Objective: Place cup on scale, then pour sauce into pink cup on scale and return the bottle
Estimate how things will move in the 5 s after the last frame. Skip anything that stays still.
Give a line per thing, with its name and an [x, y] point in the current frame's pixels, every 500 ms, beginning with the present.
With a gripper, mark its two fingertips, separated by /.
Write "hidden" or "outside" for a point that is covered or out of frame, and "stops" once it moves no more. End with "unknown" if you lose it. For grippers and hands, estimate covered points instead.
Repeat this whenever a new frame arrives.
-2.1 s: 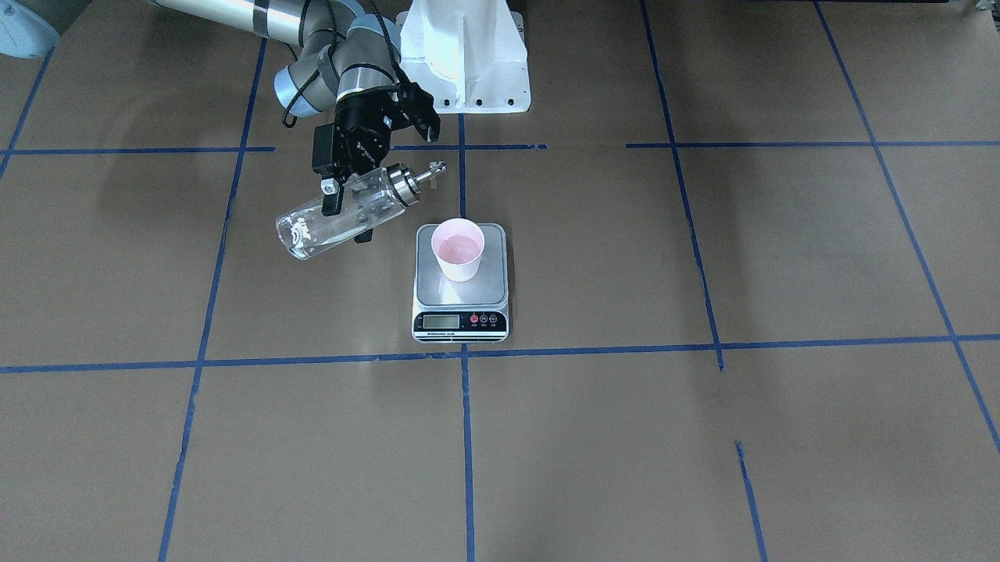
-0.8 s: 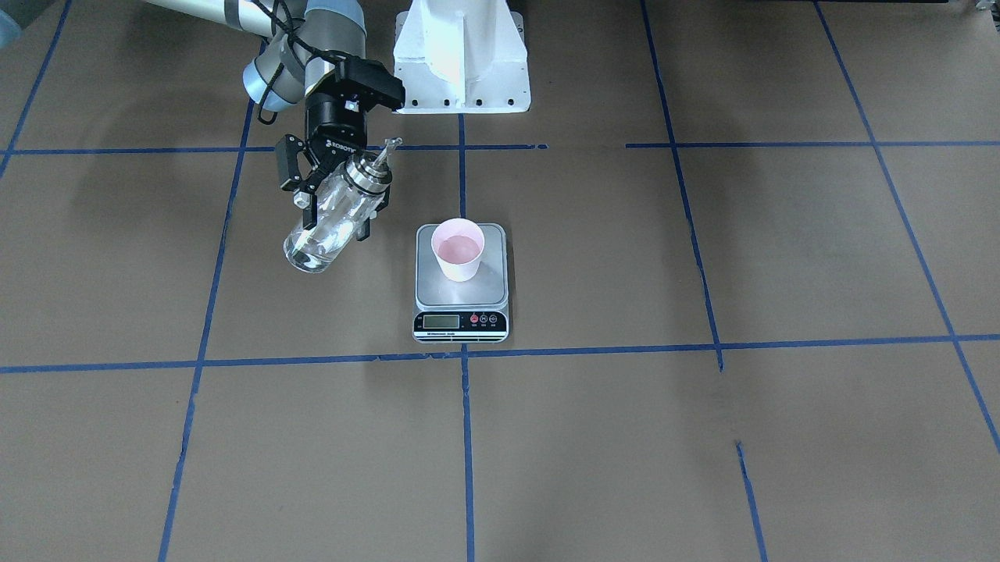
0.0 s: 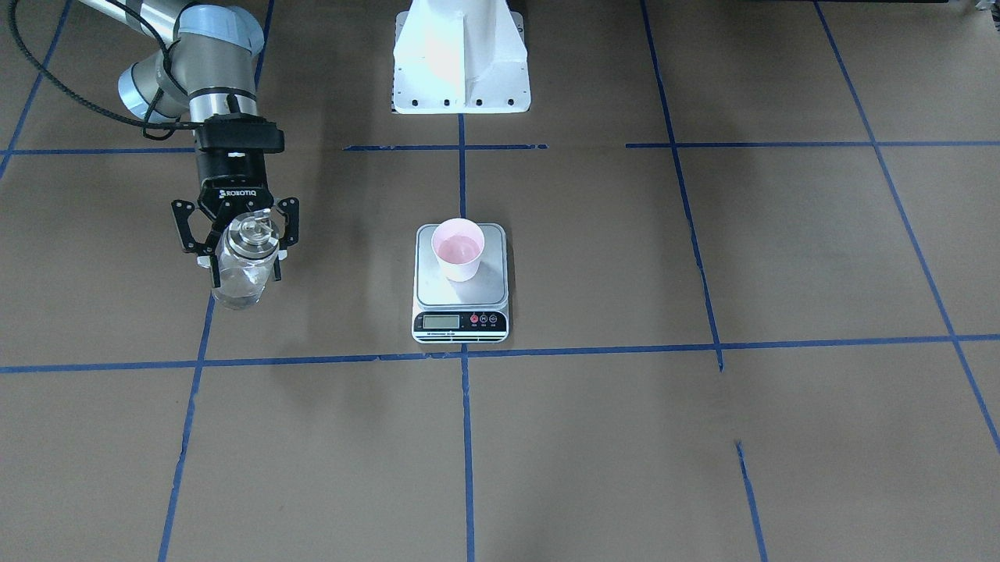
clear glass sauce bottle: [247, 259] [220, 260] [193, 260] [169, 263] [156, 273] [167, 272] [178, 271] [186, 270] stops
robot's right gripper: [275, 283]/[224, 289] [266, 273]/[214, 281] [238, 278]/[187, 284] [199, 288]/[150, 290] [186, 297]/[139, 296] [194, 299]/[148, 299] [210, 297]/[165, 297] [216, 296]/[172, 296] [220, 295]/[176, 296] [225, 289]/[164, 291] [219, 284]/[156, 285]

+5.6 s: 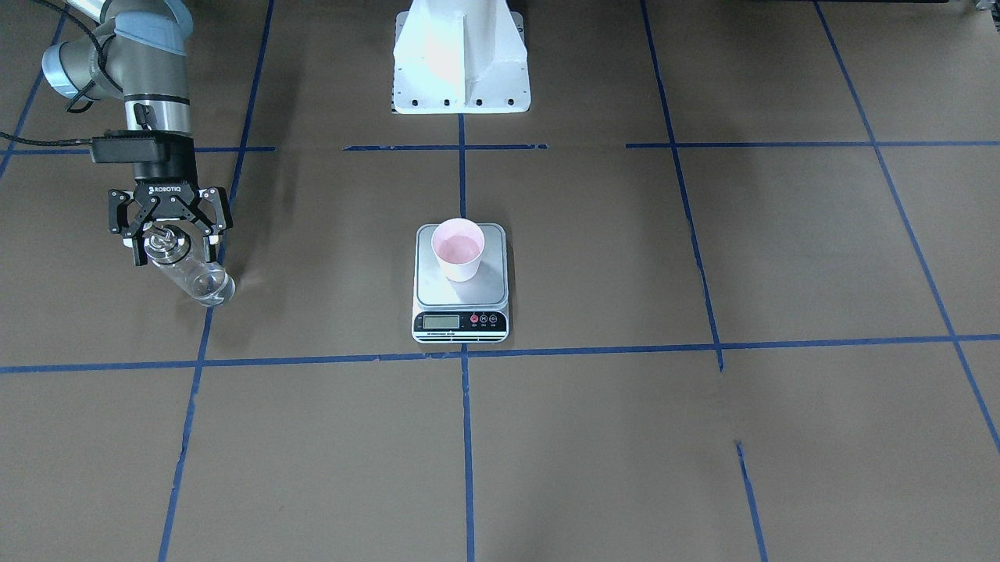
robot's right gripper: [210, 263]/[147, 266] [214, 242]/[150, 247] [192, 202]/[127, 209] [161, 158]/[90, 166] [57, 155]/outside outside outside outside outside outside outside

